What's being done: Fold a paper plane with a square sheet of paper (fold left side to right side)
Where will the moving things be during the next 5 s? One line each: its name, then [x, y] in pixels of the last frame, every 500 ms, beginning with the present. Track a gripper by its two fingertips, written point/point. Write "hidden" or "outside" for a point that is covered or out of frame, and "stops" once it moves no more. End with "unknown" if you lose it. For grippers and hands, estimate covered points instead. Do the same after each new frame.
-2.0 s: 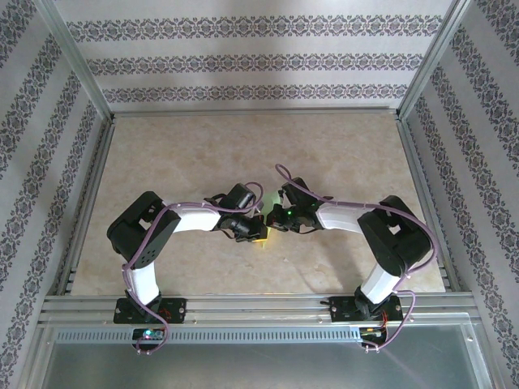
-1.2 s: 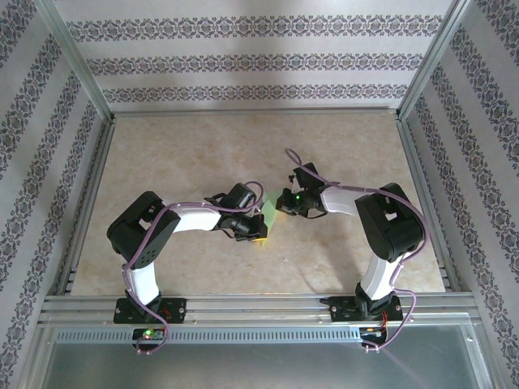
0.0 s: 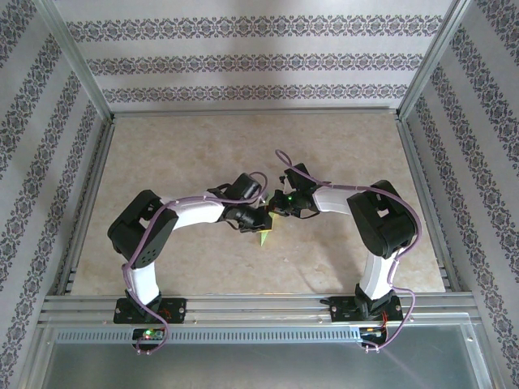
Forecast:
green paper plane: [270, 213] [270, 213] [268, 212] [268, 212] [268, 212] [268, 212] [268, 212] [270, 203] [273, 188] [276, 172] [278, 165]
robot's left gripper: [271, 229]/[271, 229] [270, 231]/[271, 231] [263, 245]/[263, 245] [259, 234]/[260, 234] [217, 206]/[234, 203] [199, 206]/[217, 201] [196, 207]/[216, 203] [196, 207]/[216, 203] [198, 202]/[212, 195] [228, 187]/[233, 181] [235, 174]/[240, 169]
robot's right gripper: [270, 210]/[270, 210] [270, 210]/[270, 210] [269, 210]/[269, 210] [267, 200]/[270, 201] [257, 199]/[281, 203] [260, 198]/[278, 200] [264, 203]/[278, 205] [268, 208]/[273, 209] [274, 188]/[275, 188] [290, 168]/[290, 169] [289, 158]/[289, 158]

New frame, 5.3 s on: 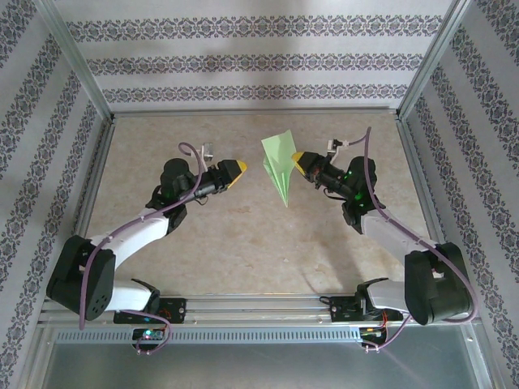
green paper plane: [279, 161] [277, 160] [273, 162] [268, 165] [265, 176] [262, 190] [265, 197] [267, 199] [269, 201] stops
robot's left gripper: [242, 171]/[246, 166] [253, 170]/[257, 165] [256, 173]/[260, 169] [260, 171]/[260, 171] [255, 177]/[255, 177] [252, 190]/[252, 190] [256, 195]/[256, 195] [259, 200]/[259, 200] stops
robot's right gripper: [293, 156]/[293, 157] [291, 156]/[291, 156] [288, 157]/[288, 157] [282, 160]/[282, 160] [284, 172]/[284, 179] [290, 189]/[295, 198] [279, 198]/[296, 205] [265, 208]/[284, 212] [262, 209]/[281, 213] [263, 211]/[278, 214] [269, 213]/[276, 214]

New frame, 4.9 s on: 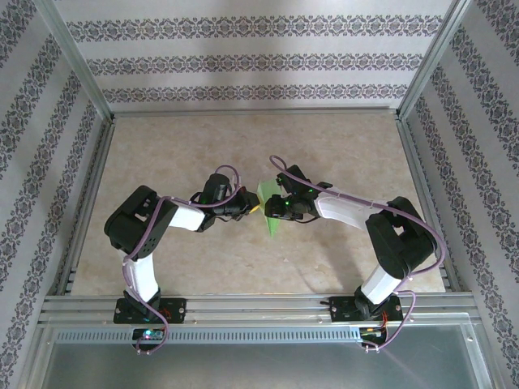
green paper plane: [271, 203] [271, 205] [271, 207] [272, 205] [272, 188] [272, 171] [269, 169] [265, 171] [261, 173] stops
robot's left gripper: [261, 202]/[262, 202] [263, 206]/[263, 206] [264, 206]/[264, 206] [264, 208]/[265, 207] [243, 194]/[250, 188] [186, 192]/[205, 184] [173, 204]/[198, 195] [170, 209]/[196, 201] [170, 211]/[196, 203] stops
robot's right gripper: [268, 213]/[277, 214] [269, 215]/[275, 216] [269, 219]/[274, 220] [269, 221]/[273, 222] [274, 212]/[274, 212] [274, 176]/[275, 176] [264, 177]/[265, 177] [260, 179]/[261, 179] [261, 183]/[263, 183] [258, 184]/[265, 184] [257, 184]/[267, 184]

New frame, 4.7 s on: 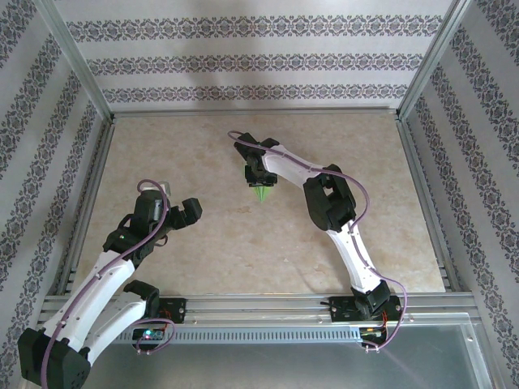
robot's left gripper: [169, 213]/[196, 205] [169, 213]/[196, 206] [169, 214]/[196, 206] [169, 214]/[196, 206] [169, 213]/[196, 205] [169, 213]/[196, 205] [166, 210]/[193, 202] [159, 204]/[186, 194] [156, 196]/[183, 185] [152, 191]/[180, 181] [147, 188]/[176, 177]
robot's right gripper: [258, 184]/[266, 184] [256, 183]/[268, 184] [259, 184]/[270, 184] [259, 184]/[271, 184] [256, 184]/[270, 183] [253, 177]/[270, 176] [260, 167]/[289, 162] [295, 179]/[327, 174] [336, 185]/[369, 188] [351, 189]/[383, 194] [356, 196]/[386, 204]

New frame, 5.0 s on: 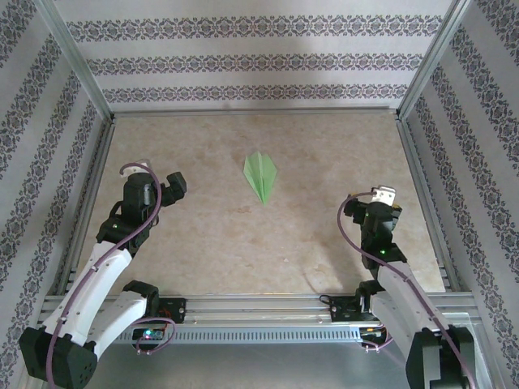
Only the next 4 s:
robot's left gripper: [148, 188]/[176, 177] [146, 187]/[175, 177] [144, 187]/[174, 177] [142, 186]/[173, 177] [136, 178]/[169, 172] [145, 181]/[176, 181] [150, 183]/[178, 182] stops
robot's right gripper: [356, 195]/[386, 203] [349, 191]/[378, 196] [341, 183]/[369, 185] [341, 175]/[368, 177] stops

